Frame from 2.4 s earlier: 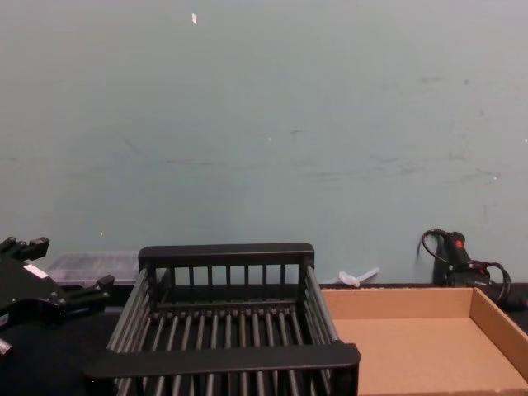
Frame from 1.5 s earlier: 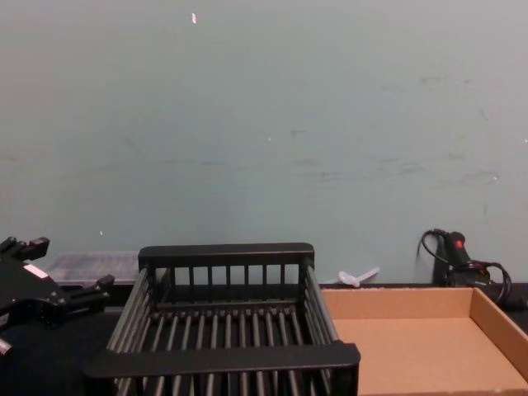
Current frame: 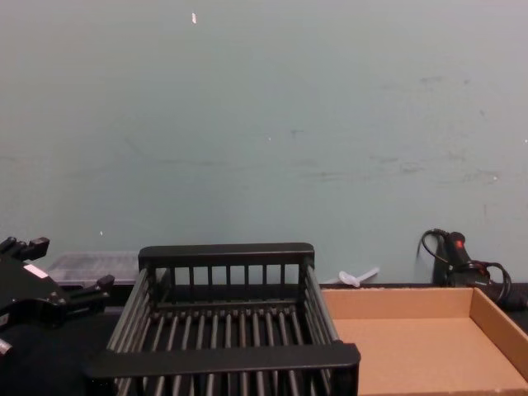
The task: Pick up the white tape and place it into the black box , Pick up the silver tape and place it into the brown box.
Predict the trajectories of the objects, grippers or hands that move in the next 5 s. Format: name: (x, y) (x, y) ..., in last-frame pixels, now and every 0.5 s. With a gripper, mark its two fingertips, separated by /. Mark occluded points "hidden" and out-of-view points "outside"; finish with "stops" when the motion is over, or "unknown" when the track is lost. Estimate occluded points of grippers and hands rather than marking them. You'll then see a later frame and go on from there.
white tape roll: hidden hidden hidden hidden hidden hidden hidden (505, 343) (477, 306) (418, 259) (354, 248)
right gripper: outside outside outside outside outside outside outside (525, 312)/(526, 305) (495, 277)/(502, 270) (435, 233)/(444, 226) (372, 223)/(380, 216)

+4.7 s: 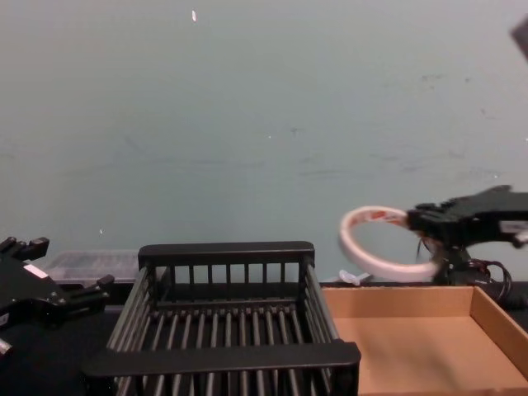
white tape roll: (390, 244) (329, 250) (268, 256) (254, 290) (258, 330) (259, 346) stops
right gripper: (408, 219)/(417, 212) (347, 226)/(356, 219) (286, 232)/(294, 226) (269, 247)/(279, 238) (267, 257)/(280, 243) (256, 263)/(287, 242) (246, 266)/(296, 237) (274, 243)/(325, 215) (340, 235)/(394, 207) (412, 276)/(470, 245) (450, 365)/(507, 323)

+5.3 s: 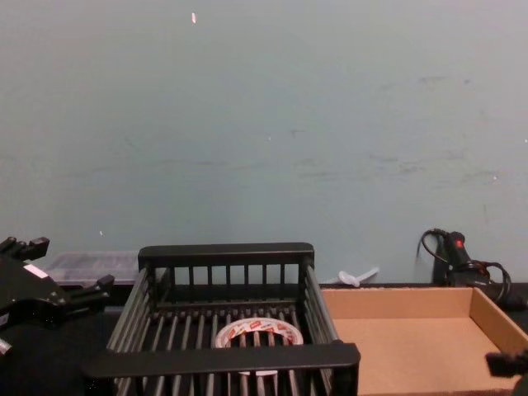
right gripper: (488, 364)/(526, 326) outside outside outside outside outside outside outside outside (417, 389)/(434, 384) (430, 341)/(446, 333)

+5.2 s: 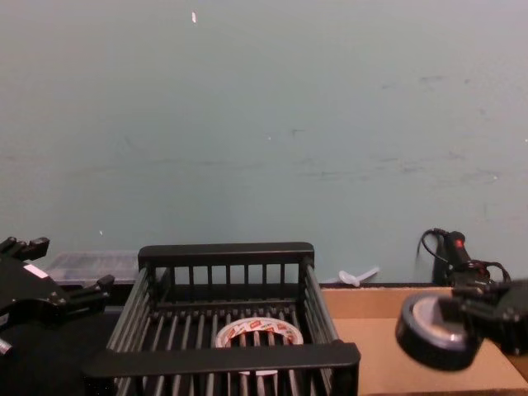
silver tape roll: (439, 331) (430, 281) (417, 278) (411, 301) (412, 321) (413, 337) stops
right gripper: (439, 309)/(454, 299) (434, 263)/(447, 254) (423, 263)/(435, 255) (413, 280)/(434, 270) (407, 290)/(443, 274) (403, 295)/(451, 276) (403, 283)/(455, 263) (403, 270)/(460, 251) (430, 265)/(485, 246) (477, 282)/(516, 262) (487, 298)/(526, 276)

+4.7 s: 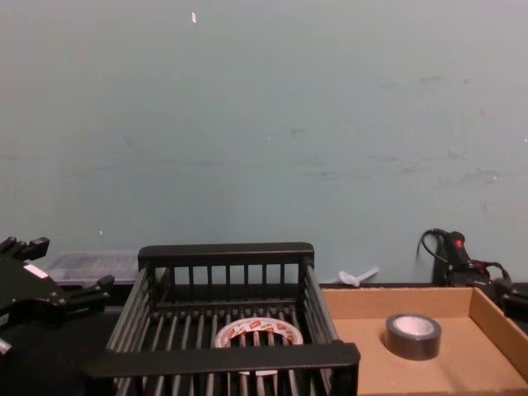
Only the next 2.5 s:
right gripper: (496, 289)/(526, 268) (481, 304)/(526, 282) (468, 317)/(526, 293) stops

